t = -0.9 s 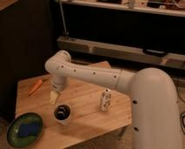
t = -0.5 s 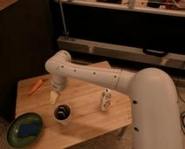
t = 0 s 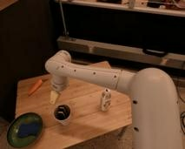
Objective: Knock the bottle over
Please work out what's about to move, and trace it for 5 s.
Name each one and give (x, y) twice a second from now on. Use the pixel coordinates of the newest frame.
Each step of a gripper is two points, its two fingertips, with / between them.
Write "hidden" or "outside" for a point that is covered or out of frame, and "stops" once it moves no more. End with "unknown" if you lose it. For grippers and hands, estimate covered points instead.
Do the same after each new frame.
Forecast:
robot's right gripper: (67, 89)/(54, 104) (67, 89)/(54, 104) (68, 88)/(55, 104) (79, 81)/(67, 94) (95, 89)/(92, 92) (111, 104)/(110, 105) (110, 110)/(108, 111) (110, 105)/(109, 105) (111, 98)/(110, 98) (114, 95)/(113, 96) (113, 94)/(112, 94)

